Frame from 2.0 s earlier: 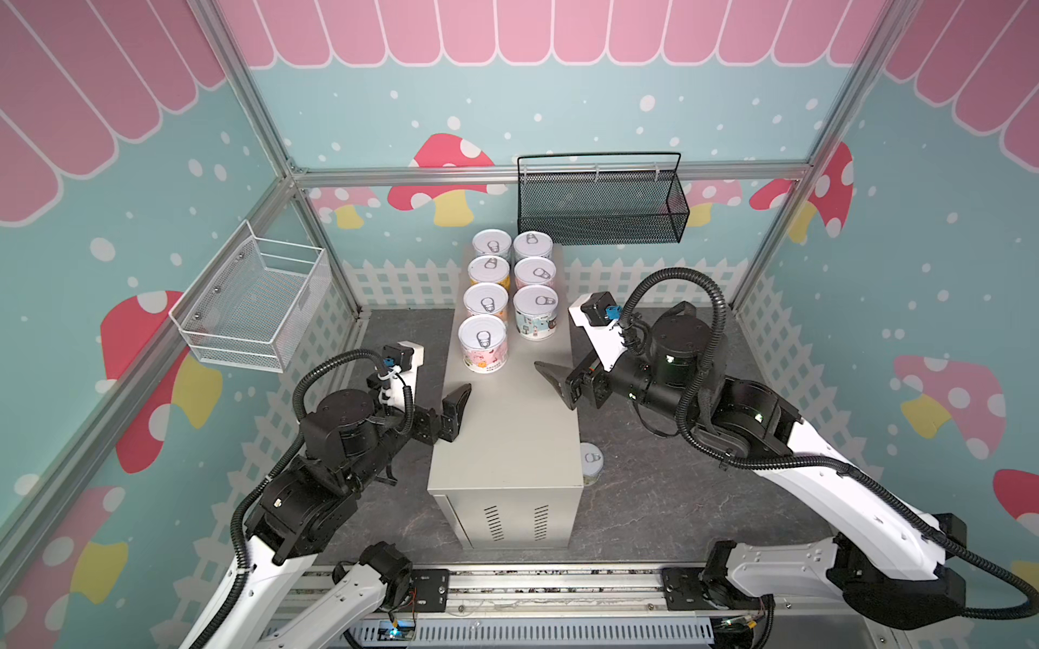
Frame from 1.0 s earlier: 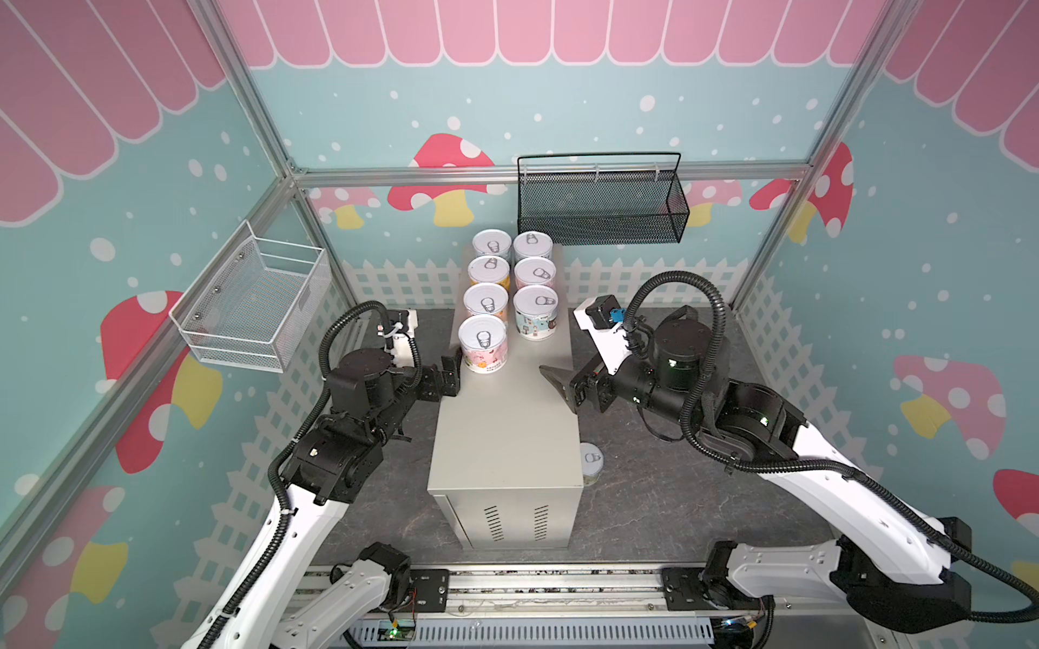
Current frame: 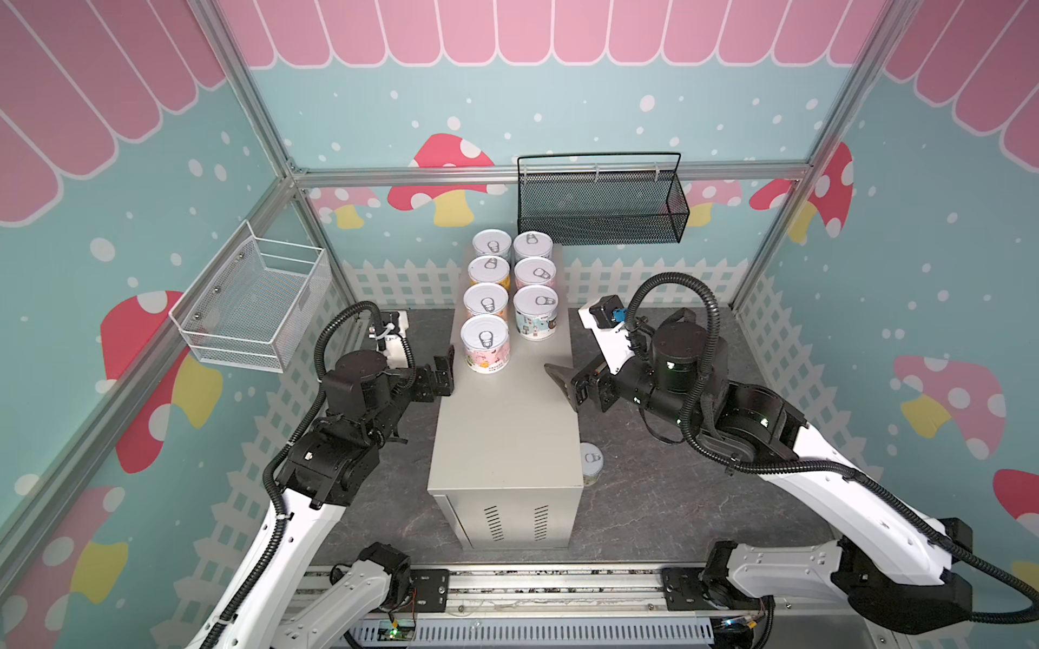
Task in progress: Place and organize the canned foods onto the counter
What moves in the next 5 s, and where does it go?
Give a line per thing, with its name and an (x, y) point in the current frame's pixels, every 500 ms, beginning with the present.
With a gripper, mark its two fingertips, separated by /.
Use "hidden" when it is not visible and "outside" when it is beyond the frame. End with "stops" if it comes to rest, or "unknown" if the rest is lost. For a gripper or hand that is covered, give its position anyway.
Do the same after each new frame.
green-labeled can: (588, 464) (588, 464) (588, 464) (588, 464) (588, 464) hidden hidden hidden hidden (612, 425) (618, 383)
robot's left gripper: (399, 346)/(452, 349) (398, 361)/(451, 370) (462, 392)/(499, 424) (533, 415)/(563, 466) (567, 404)/(600, 457) (593, 400)/(628, 453) (598, 400)/(635, 452) (599, 398)/(636, 450) (598, 396)/(635, 449) (566, 382)/(604, 436) (508, 378)/(551, 429)
robot's right gripper: (541, 365)/(583, 336) (621, 327)/(671, 328) (623, 398)/(666, 399) (611, 455)/(650, 455) (581, 483)/(616, 477) (567, 477)/(601, 469) (566, 471)/(601, 464) (565, 460)/(596, 453) (572, 456)/(599, 449) (592, 426)/(621, 419) (602, 381)/(634, 366)

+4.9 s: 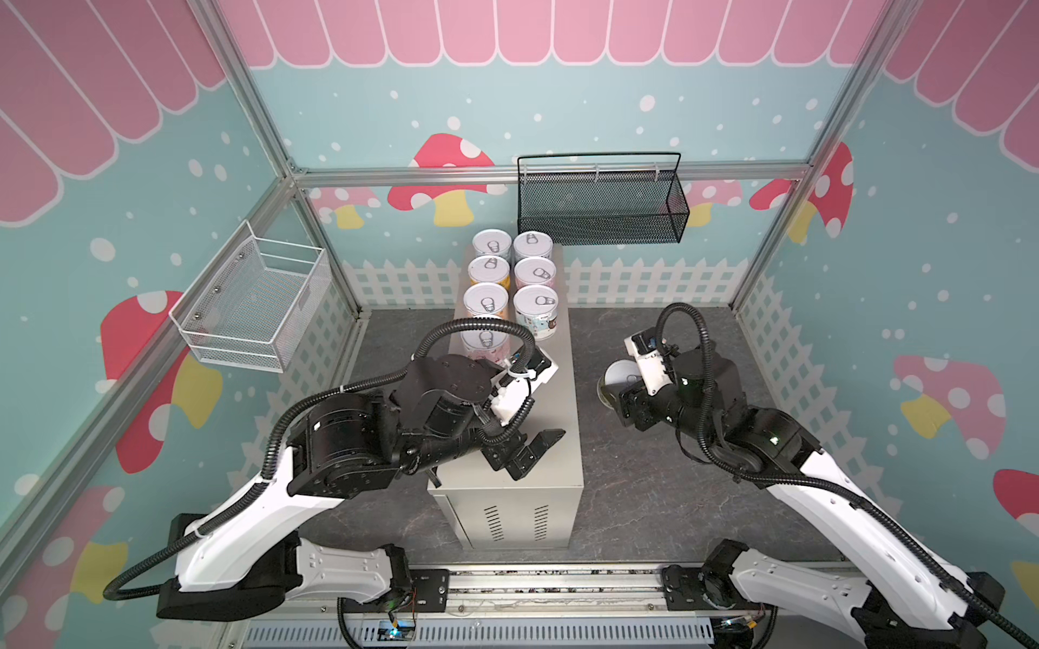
green-labeled can: (620, 386) (608, 370) (582, 362) (558, 363) (553, 366) (552, 366) (550, 363) (547, 359) (544, 355) stops
robot's left gripper: (520, 380)/(561, 433) (464, 369)/(511, 414) (459, 374)/(506, 416) (463, 370)/(509, 411) (460, 366)/(507, 403) (467, 365)/(513, 402) (481, 371)/(522, 413) stops
robot's right gripper: (600, 389)/(631, 375) (594, 376)/(622, 352) (565, 370)/(588, 344) (539, 371)/(560, 345) (528, 375)/(552, 346) (537, 389)/(562, 356) (534, 384)/(555, 359) (532, 377)/(553, 353) (528, 370)/(550, 347) stops

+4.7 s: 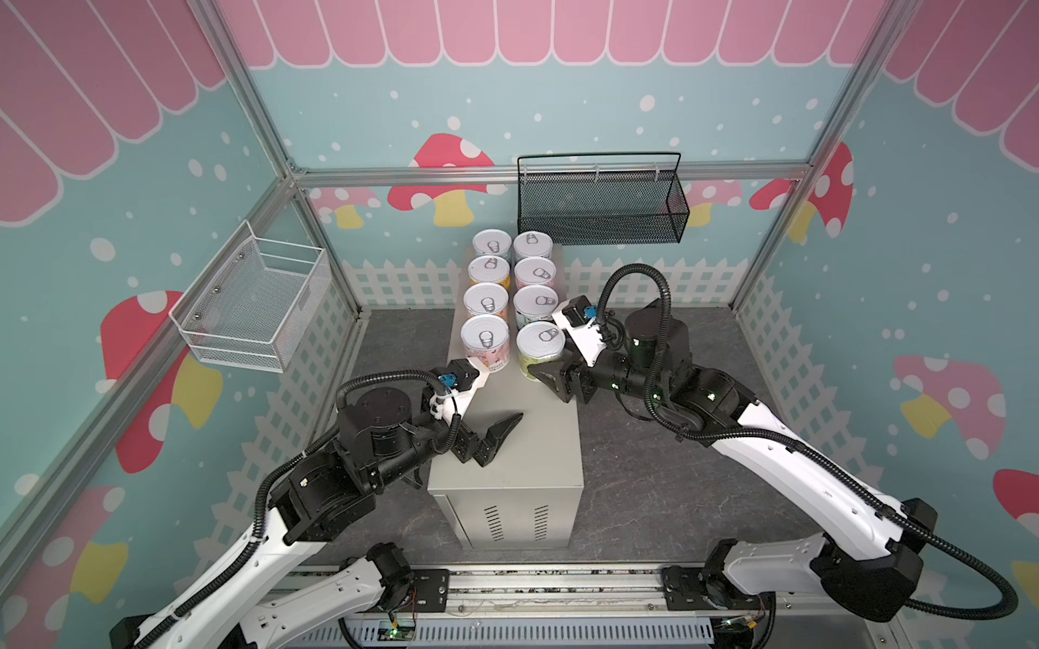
robot's left gripper: (480, 373)/(521, 415) (477, 373)/(518, 416) (477, 373)/(518, 416) (477, 373)/(518, 416) (478, 373)/(519, 416) (479, 374)/(520, 416) (480, 374)/(520, 416) (484, 373)/(524, 415) (482, 375)/(522, 416) (474, 374)/(516, 414) (387, 365)/(447, 384)
robot's right gripper: (527, 366)/(549, 344) (524, 363)/(546, 341) (525, 360)/(548, 339) (525, 359)/(548, 338) (524, 358)/(548, 337) (523, 359)/(549, 337) (526, 369)/(557, 342) (563, 370)/(602, 346) (560, 352)/(602, 335) (590, 343)/(636, 335) (643, 340)/(690, 342)

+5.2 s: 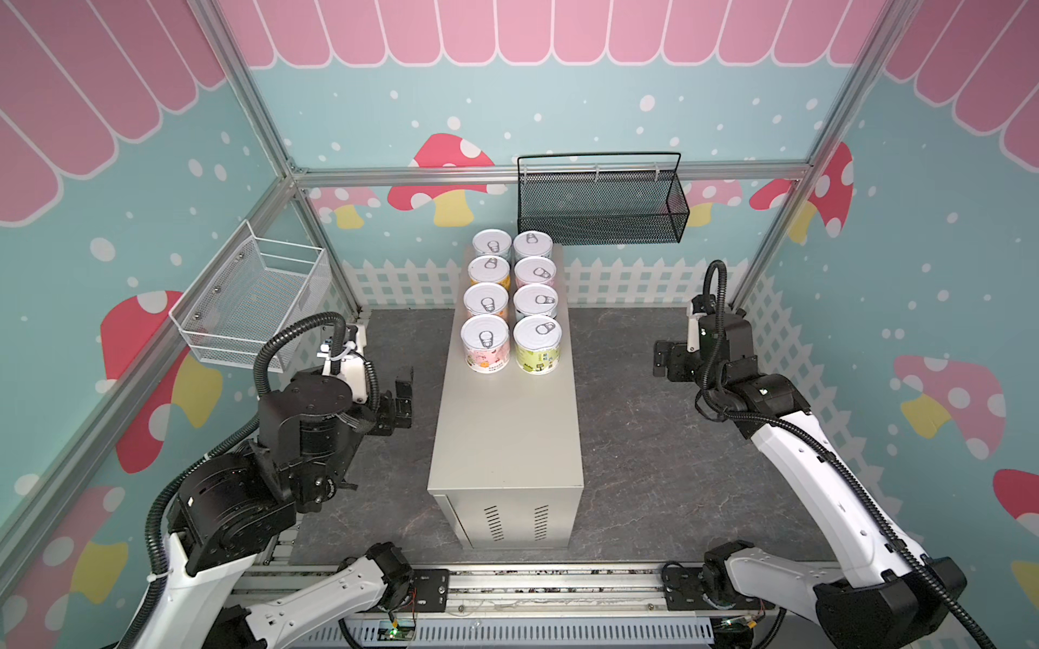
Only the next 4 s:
robot's left gripper: (346, 364)/(413, 370) (352, 370)/(408, 361) (381, 388)/(426, 380) (375, 398)/(416, 386) (391, 386)/(431, 377) (388, 397)/(430, 387) stops
robot's right gripper: (654, 346)/(700, 351) (673, 357)/(719, 365) (663, 401)/(704, 406) (667, 402)/(709, 405) (671, 388)/(713, 391) (666, 399)/(708, 397) stops

